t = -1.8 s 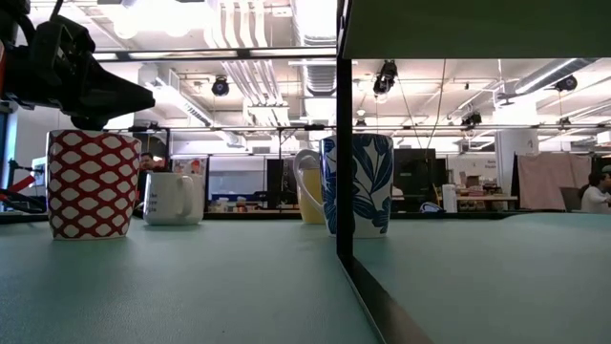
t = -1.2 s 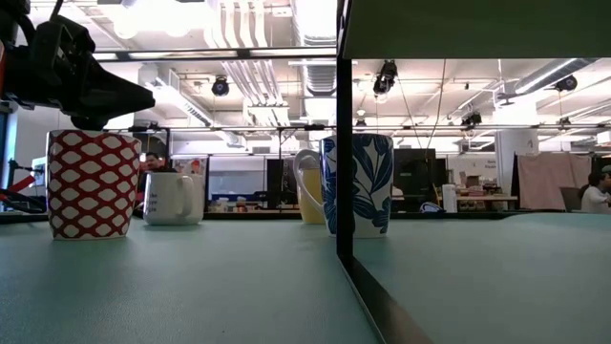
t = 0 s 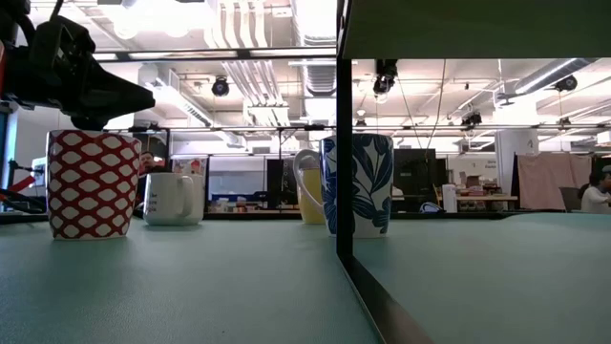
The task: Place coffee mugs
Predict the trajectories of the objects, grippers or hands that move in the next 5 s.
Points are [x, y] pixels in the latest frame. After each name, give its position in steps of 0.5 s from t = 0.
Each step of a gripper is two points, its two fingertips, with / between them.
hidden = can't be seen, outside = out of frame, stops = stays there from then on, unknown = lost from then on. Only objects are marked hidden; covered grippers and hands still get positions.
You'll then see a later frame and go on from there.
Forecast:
blue floral mug: [352, 185] [352, 185] [353, 185] [380, 187] [406, 188] [430, 180] [450, 158] [469, 135] [501, 90] [541, 27] hidden
robot's right gripper: [367, 67]/[362, 74] [362, 124]/[355, 128] [360, 161]/[356, 163] [366, 160]/[366, 160] [385, 178]/[385, 178] [377, 162]/[386, 164] [397, 169]/[403, 171] [432, 150]/[432, 150] [492, 54]/[492, 54] outside outside

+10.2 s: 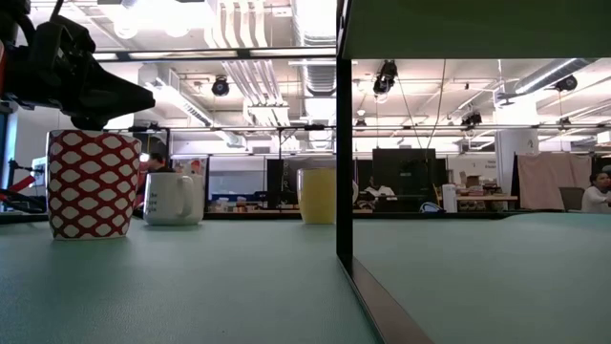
robot's right gripper: outside outside outside outside outside outside outside outside outside [303, 32]/[306, 35] [308, 93]/[316, 99]

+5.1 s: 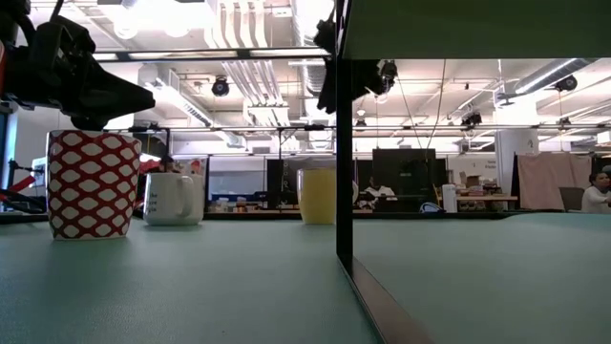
yellow mug: [323, 196] [323, 196] [323, 196] [324, 196] [339, 182] [351, 161] [370, 126] hidden hidden hidden hidden
robot's right gripper: [314, 102]/[322, 107] [313, 146]/[318, 146] [309, 165]/[313, 163] [308, 172]/[310, 171] [315, 161]/[315, 161] [337, 133]/[337, 133] [350, 93]/[350, 93] outside outside outside outside

